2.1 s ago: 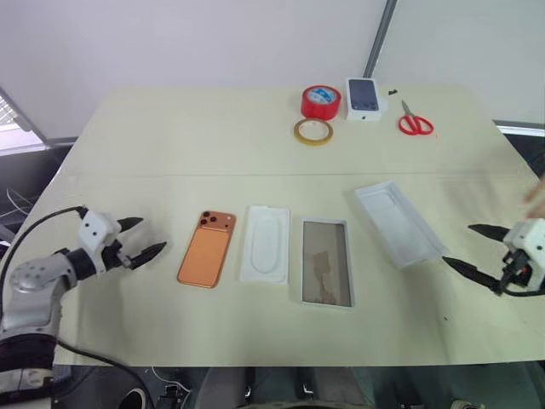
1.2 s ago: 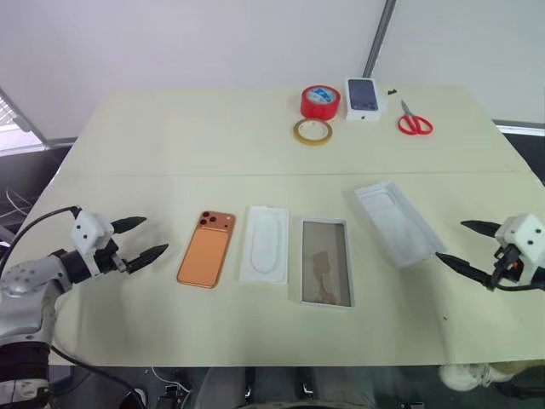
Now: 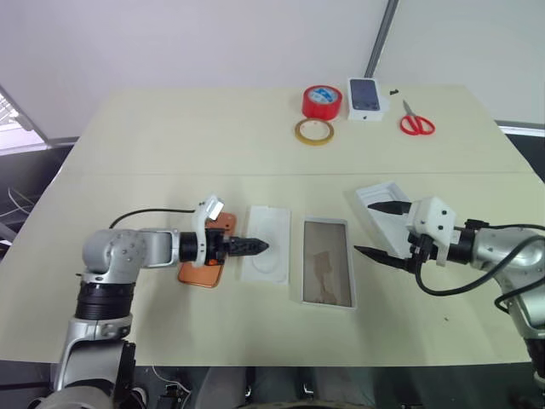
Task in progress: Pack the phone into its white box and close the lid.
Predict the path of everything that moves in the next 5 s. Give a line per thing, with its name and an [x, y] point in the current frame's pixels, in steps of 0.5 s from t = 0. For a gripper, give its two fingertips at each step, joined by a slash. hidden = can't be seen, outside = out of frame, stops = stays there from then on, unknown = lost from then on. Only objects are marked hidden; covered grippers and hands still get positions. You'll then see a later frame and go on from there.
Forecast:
white insert tray: [266, 245] [272, 246] [272, 222] [271, 204] [286, 197] [295, 197] [296, 201] [301, 209] [299, 210] [296, 224] [296, 241]
white box base with brown interior: [327, 262] [327, 262] [325, 260] [313, 242] [301, 211] [303, 211] [298, 209] [302, 212] [300, 212] [297, 226] [296, 243]
left gripper: [269, 245]/[255, 250] [260, 247]/[255, 250] [259, 225]/[255, 227] [257, 209]/[254, 211] [272, 202]/[269, 205] [285, 200]/[282, 203] [301, 198]/[299, 201] [274, 178]/[283, 184] [217, 166]/[240, 186] [215, 168]/[238, 189] [217, 173]/[239, 193]
right gripper: [367, 206]/[353, 246] [366, 208]/[352, 246] [322, 271]/[320, 310] [310, 279]/[309, 284] [302, 244]/[298, 253] [345, 210]/[332, 246] [348, 202]/[330, 235] [324, 189]/[308, 216] [284, 214]/[282, 217] [291, 244]/[290, 246] [296, 252]/[294, 255]

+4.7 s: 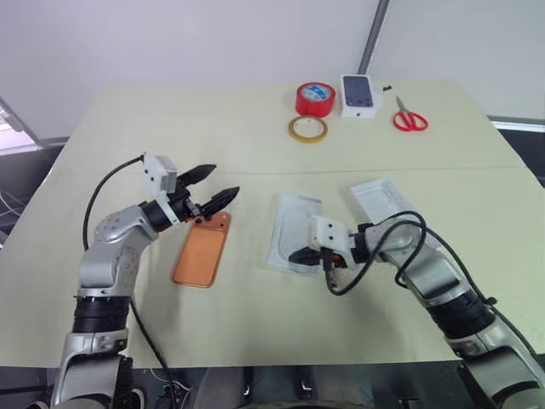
orange phone: [206, 249] [206, 249] [206, 249] [205, 248] [201, 246] [200, 247] [202, 247] [202, 242] [209, 232] [219, 218] [227, 203]
white insert tray: [295, 232] [297, 247] [297, 247] [297, 247] [297, 247] [297, 247] [297, 247] [297, 247] [297, 247] [294, 240] [290, 229]
white box base with brown interior: [295, 234] [297, 249] [297, 249] [297, 249] [297, 249] [297, 249] [297, 249] [297, 249] [297, 249] [295, 242] [290, 230]
left gripper: [216, 165]/[239, 187] [218, 179]/[239, 197] [198, 219]/[209, 227] [196, 240]/[192, 245] [215, 235]/[196, 243] [216, 240]/[203, 245] [211, 243]/[206, 246] [209, 239]/[205, 243] [216, 229]/[211, 232] [225, 214]/[220, 218] [233, 199]/[228, 203]
right gripper: [290, 256]/[288, 259] [300, 250]/[299, 253] [253, 249]/[252, 252] [224, 248]/[224, 250] [224, 246]/[223, 249] [224, 246]/[223, 249] [227, 241]/[226, 244] [245, 216]/[244, 218] [283, 240]/[285, 263] [297, 263]/[299, 290] [290, 258]/[290, 269]

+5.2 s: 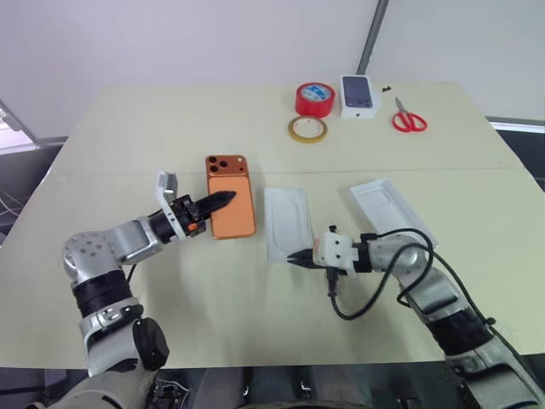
orange phone: [231, 197] [257, 199] [283, 209] [283, 211] [288, 216] [288, 216] [288, 216] [287, 217] [306, 225] [328, 233] [321, 231]
white insert tray: [288, 224] [285, 217] [287, 217] [287, 217] [287, 217] [287, 217] [287, 218] [287, 219] [306, 227] [328, 233] [321, 233]
white box base with brown interior: [289, 226] [286, 219] [288, 219] [288, 219] [288, 219] [288, 219] [288, 219] [287, 220] [306, 227] [328, 234] [322, 233]
left gripper: [236, 193]/[232, 198] [262, 197]/[258, 201] [288, 205]/[283, 210] [298, 196]/[281, 208] [304, 200]/[282, 213] [295, 200]/[274, 213] [284, 206]/[270, 216] [272, 214]/[266, 219] [282, 229]/[282, 232] [303, 230]/[303, 233] [295, 228]/[295, 230]
right gripper: [287, 256]/[287, 261] [285, 230]/[282, 273] [343, 212]/[331, 246] [339, 209]/[325, 243] [331, 206]/[318, 239] [326, 204]/[313, 238] [319, 207]/[309, 230] [313, 212]/[309, 222] [327, 220]/[327, 222] [352, 233]/[351, 237] [343, 227]/[343, 229]

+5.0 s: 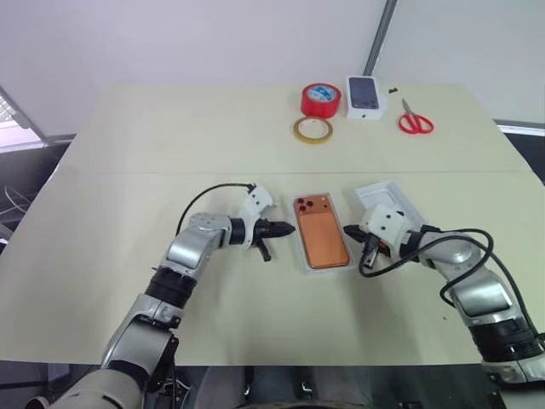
white box lid with orange phone picture: [398, 222] [398, 222] [398, 222] [405, 219] [413, 219] [413, 219] [411, 219] [408, 218] [397, 214] [340, 139] [294, 204]
left gripper: [295, 228]/[295, 230] [295, 220]/[295, 222] [291, 219]/[291, 221] [289, 213]/[291, 216] [265, 206]/[271, 219] [246, 212]/[253, 249] [255, 221]/[261, 259] [255, 222]/[266, 261] [255, 216]/[267, 254] [252, 202]/[266, 237] [248, 178]/[265, 210]
right gripper: [343, 227]/[343, 229] [344, 234]/[343, 237] [347, 209]/[346, 211] [356, 207]/[353, 212] [375, 200]/[362, 211] [390, 231]/[373, 236] [393, 239]/[371, 241] [386, 233]/[381, 236] [385, 227]/[382, 229] [332, 151]/[333, 154] [289, 216]/[290, 219]

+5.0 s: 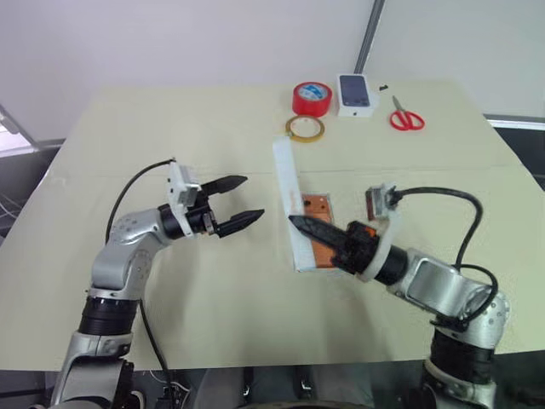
white box lid with orange phone picture: [294, 204] [282, 218] [285, 213] [276, 213] [279, 217] [301, 222] [302, 227] [302, 227] [306, 227] [327, 228] [326, 231]
left gripper: [248, 178]/[265, 210] [257, 222]/[258, 225] [276, 221]/[276, 224] [266, 211]/[266, 215] [269, 216]/[269, 219] [298, 225]/[298, 228] [329, 219]/[329, 222] [302, 216]/[302, 219] [284, 216]/[284, 218] [300, 222]/[300, 225] [312, 221]/[312, 224]
right gripper: [289, 216]/[290, 219] [276, 222]/[277, 225] [278, 206]/[278, 209] [268, 210]/[269, 212] [272, 213]/[272, 216] [296, 214]/[297, 216] [370, 199]/[373, 203] [351, 207]/[351, 210] [336, 214]/[336, 216] [352, 222]/[351, 224] [345, 233]/[345, 236]

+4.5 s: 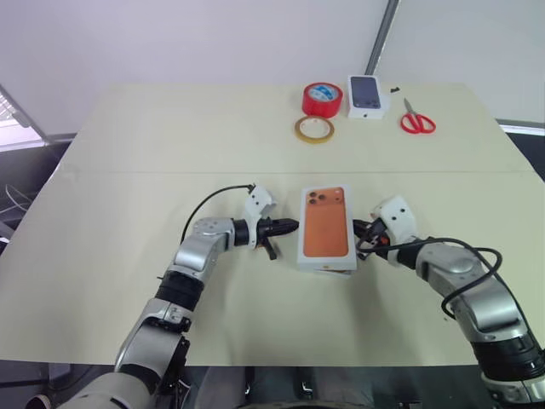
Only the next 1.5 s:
left gripper: [300, 222]/[300, 225] [312, 221]/[312, 224] [324, 221]/[324, 223] [332, 220]/[332, 222]
right gripper: [352, 222]/[351, 224] [345, 233]/[345, 236] [339, 245]/[339, 248] [333, 254]/[333, 256]

